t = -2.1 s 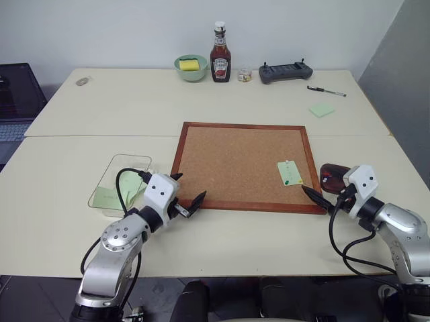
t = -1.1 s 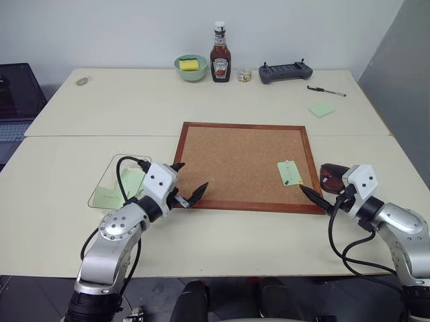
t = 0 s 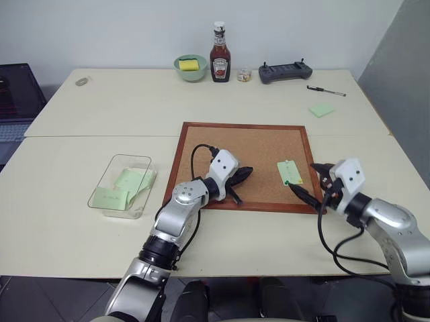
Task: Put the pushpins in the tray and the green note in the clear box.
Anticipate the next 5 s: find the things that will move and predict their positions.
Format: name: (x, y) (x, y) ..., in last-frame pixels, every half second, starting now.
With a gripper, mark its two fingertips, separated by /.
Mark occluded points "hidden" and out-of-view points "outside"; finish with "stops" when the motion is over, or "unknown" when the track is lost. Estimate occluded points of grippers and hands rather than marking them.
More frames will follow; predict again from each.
pale pushpin: (287, 162) (287, 162) (287, 162) (287, 161) (289, 154) (307, 147) (331, 170) (339, 180) hidden hidden hidden
right gripper: (288, 182)/(310, 165) (284, 163)/(304, 150) (284, 162)/(294, 155) (284, 161)/(286, 159) (287, 154)/(289, 152) (305, 147)/(306, 145) (330, 170)/(331, 169) (334, 181)/(346, 170) (316, 186)/(335, 167) (295, 193)/(307, 175) (295, 187)/(302, 177)

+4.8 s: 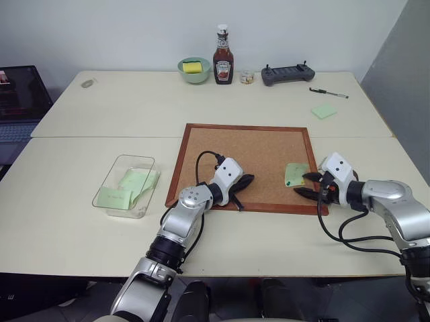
yellow pushpin: (300, 181) (300, 181) (300, 177) (326, 177) (344, 177) (344, 180) hidden hidden hidden hidden hidden
right gripper: (293, 189)/(302, 176) (298, 184)/(302, 179) (299, 177)/(300, 175) (324, 177)/(325, 175) (343, 180)/(345, 178) (342, 186)/(354, 173) (307, 192)/(318, 175) (282, 188)/(292, 171) (283, 185)/(289, 175) (285, 182)/(287, 178) (285, 176)/(286, 173)

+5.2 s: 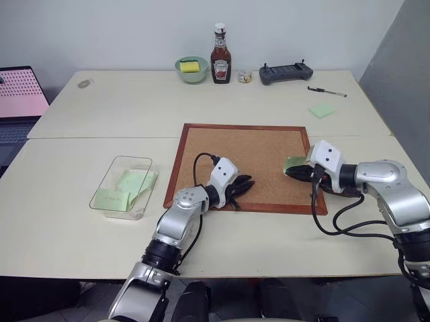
green paper note: (295, 166) (288, 166) (282, 166) (277, 163) (271, 162) (265, 161) (262, 159) (254, 159) (249, 157) (226, 153) (149, 158)
green pushpin: (286, 172) (279, 173) (273, 174) (269, 173) (270, 170) (270, 167) (283, 164) (320, 171) (338, 177) (335, 177) hidden
left gripper: (252, 176)/(255, 181) (254, 159)/(265, 171) (272, 151)/(281, 165) (281, 148)/(287, 159) (278, 150)/(282, 157) (274, 152)/(276, 156) (272, 151)/(273, 153) (264, 150)/(265, 152) (258, 148)/(260, 150) (236, 142)/(237, 144) (157, 144)/(158, 146)
right gripper: (285, 173)/(286, 170) (277, 175)/(278, 172) (271, 175)/(272, 173) (267, 175)/(268, 172) (267, 172)/(268, 169) (267, 169)/(269, 166) (281, 166)/(282, 163) (319, 173)/(320, 170) (338, 182)/(346, 168) (315, 183)/(324, 155) (243, 179)/(247, 148)

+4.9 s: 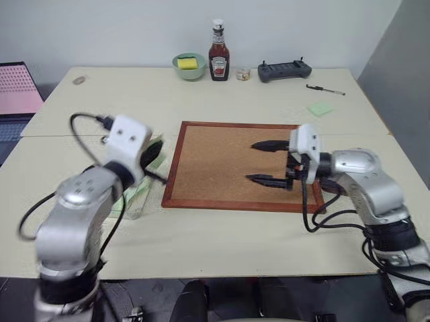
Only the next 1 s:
green paper note: (153, 153) (135, 176) (120, 195)
left gripper: (162, 140)/(163, 142) (137, 161)/(138, 163) (117, 174)/(119, 176)
right gripper: (245, 176)/(251, 146) (233, 188)/(234, 156) (224, 197)/(221, 164)

